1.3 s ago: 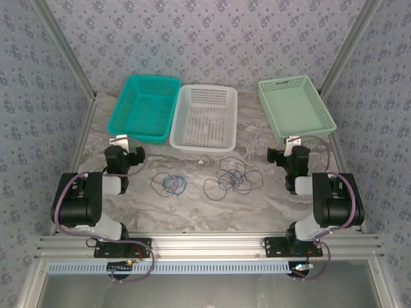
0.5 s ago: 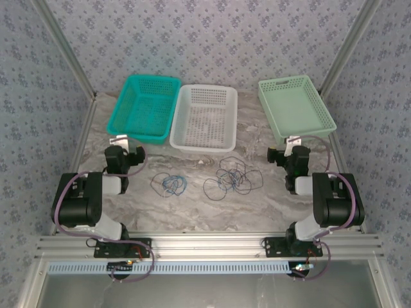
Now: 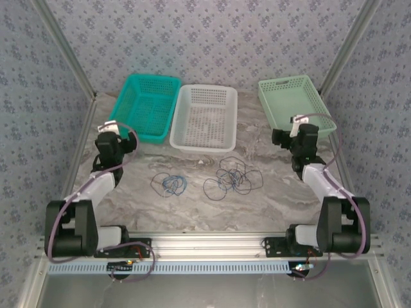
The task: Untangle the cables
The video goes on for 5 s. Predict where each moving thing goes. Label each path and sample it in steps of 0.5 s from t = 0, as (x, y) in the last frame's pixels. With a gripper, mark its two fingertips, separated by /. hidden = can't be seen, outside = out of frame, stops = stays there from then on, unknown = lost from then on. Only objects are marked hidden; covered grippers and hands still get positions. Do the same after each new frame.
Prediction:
teal plastic basket: (145, 108) (144, 108) (144, 108) (144, 108) (144, 109) (145, 109) (146, 114) stops
thin black cable: (241, 177) (241, 177) (241, 177) (242, 177) (242, 177) (243, 176) (248, 168) (252, 162) (250, 163) (247, 164) (247, 164)
black and blue cable bundle: (228, 180) (228, 180) (228, 180) (228, 180) (228, 180) (228, 180) (233, 180) (239, 177) stops
robot's left gripper: (108, 138)/(131, 133) (143, 138)/(166, 139) (154, 137)/(177, 141) (148, 125)/(169, 124) (154, 130)/(174, 129) (166, 132)/(180, 133) (174, 136)/(187, 137) (175, 138)/(193, 140) (196, 128)/(213, 138) (224, 132)/(234, 146) (243, 141)/(247, 156)
robot's right gripper: (277, 130)/(298, 132) (254, 147)/(274, 147) (254, 165)/(272, 167) (254, 178)/(270, 179) (257, 180)/(269, 181) (264, 176)/(265, 176) (274, 157)/(274, 157) (275, 142)/(276, 142) (266, 146)/(266, 146) (255, 151)/(256, 151) (253, 153)/(253, 153)

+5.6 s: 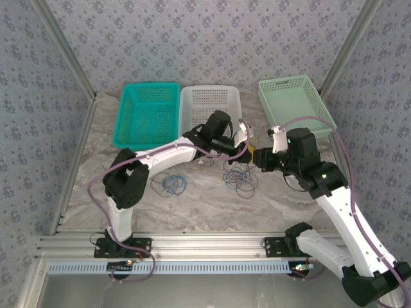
thin black cable: (246, 165) (245, 163) (243, 160) (242, 156) (240, 153) (232, 128) (221, 102) (208, 90) (190, 87) (152, 77) (166, 74)
black and blue cable bundle: (240, 178) (240, 178) (240, 178) (240, 178) (240, 178) (243, 181) (246, 183) (247, 184) stops
robot's left gripper: (257, 157)/(257, 158) (255, 147)/(255, 147) (254, 139)/(254, 139) (255, 143)/(255, 143) (253, 121)/(253, 121) (237, 90)/(237, 90) (224, 54)/(224, 54) (198, 15)/(198, 15) (171, 1)/(171, 1) outside outside
robot's right gripper: (253, 154)/(256, 154) (271, 158)/(292, 162) (248, 176)/(266, 176) (234, 164)/(249, 164) (234, 168)/(246, 168) (239, 178)/(251, 178) (242, 180)/(255, 181) (242, 181)/(257, 183) (245, 182)/(261, 184) stops

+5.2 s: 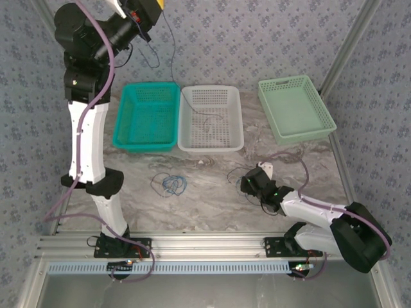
thin black cable: (177, 73) (190, 90) (202, 117) (205, 128) (205, 132) (205, 135) (206, 134) (206, 134) (207, 134) (208, 132) (212, 131)
robot's left gripper: outside (186, 20)/(186, 20) (212, 79)/(212, 79) (202, 108)/(207, 107) (201, 112)/(220, 117) (191, 112)/(210, 116) (197, 120)/(213, 126) (196, 122)/(212, 129) (198, 124)/(213, 130) (194, 127)/(210, 133) (184, 132)/(203, 138)
robot's right gripper: (246, 180)/(264, 183) (248, 181)/(265, 183) (249, 183)/(266, 185) (249, 183)/(268, 185) (252, 179)/(270, 181) (255, 183)/(272, 187) (251, 172)/(268, 173) (220, 147)/(235, 143) (211, 142)/(221, 138) (216, 136)/(217, 136) (219, 127)/(227, 125)

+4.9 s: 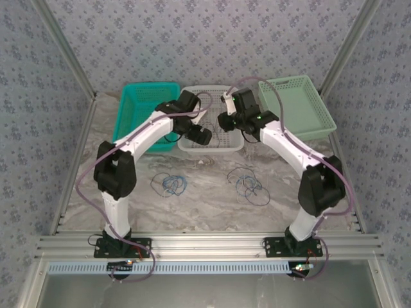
robot's left gripper: (188, 133)/(206, 140) (171, 139)/(191, 144) (159, 165)/(175, 165) (149, 175)/(164, 171) (150, 178)/(165, 174) (150, 177)/(165, 173) (157, 176)/(170, 173) (161, 176)/(176, 174) (155, 173)/(169, 169) stops
robot's right gripper: (221, 120)/(225, 119) (218, 134)/(234, 129) (212, 159)/(223, 151) (189, 187)/(196, 176) (176, 180)/(183, 170) (177, 177)/(180, 173) (183, 181)/(184, 179) (185, 180)/(189, 176) (182, 186)/(186, 179) (182, 181)/(182, 181) (187, 180)/(187, 180)

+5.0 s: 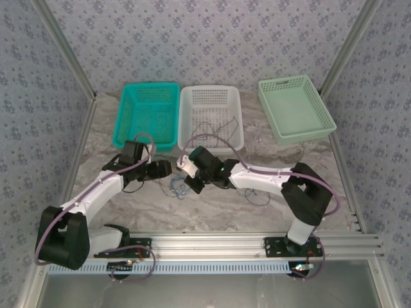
thin blue cable: (180, 187) (184, 185) (188, 181) (192, 176) (189, 176) (186, 177) (185, 171) (191, 164) (215, 149) (240, 141) (214, 143)
thin black cable: (172, 185) (180, 185) (188, 183) (192, 181) (189, 182) (184, 183) (181, 182) (179, 182) (179, 177) (236, 173) (219, 178)
robot's left gripper: (155, 173)/(170, 169) (162, 173)/(176, 171) (166, 173)/(178, 173) (165, 165)/(178, 168) (174, 167)/(186, 173) (174, 162)/(185, 168) (173, 165)/(181, 167) (169, 168)/(177, 171) (163, 173)/(171, 175) (160, 174)/(169, 176) (173, 169)/(184, 174)
robot's right gripper: (187, 180)/(187, 180) (190, 177)/(190, 176) (194, 167)/(194, 166) (194, 168)/(194, 167) (188, 165)/(189, 165) (186, 167)/(187, 167) (185, 165)/(185, 165) (202, 150)/(202, 149) (234, 131)/(234, 130) (246, 118)/(247, 118) (224, 126)/(225, 125)

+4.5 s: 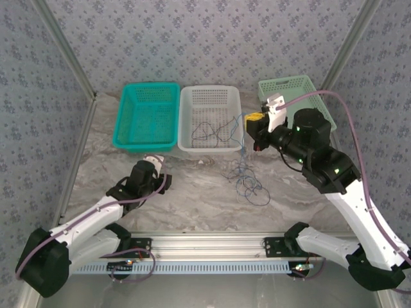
thin blue cable: (240, 141) (214, 143) (189, 146) (189, 144) (194, 144) (200, 139) (226, 134) (253, 129) (270, 122) (286, 116) (290, 118)
thin black cable: (236, 173) (219, 178) (202, 183) (199, 183) (201, 184) (201, 185) (198, 184) (195, 184) (193, 185) stops
robot's left gripper: (160, 174)/(169, 176) (173, 169)/(184, 174) (177, 169)/(188, 177) (174, 175)/(186, 183) (185, 185)/(195, 193) (192, 180)/(201, 186) (197, 182)/(198, 183) (187, 180)/(188, 181) (173, 176)/(175, 177) (172, 180)/(175, 181) (171, 178)/(179, 181)
robot's right gripper: (246, 118)/(246, 118) (224, 126)/(224, 125) (188, 119)/(188, 119) (185, 114)/(185, 114) (196, 120)/(197, 120) (198, 116)/(199, 116) (219, 106)/(220, 106) (263, 97)/(264, 97) (299, 83)/(300, 84) (301, 86)/(301, 86) (285, 103)/(301, 108)

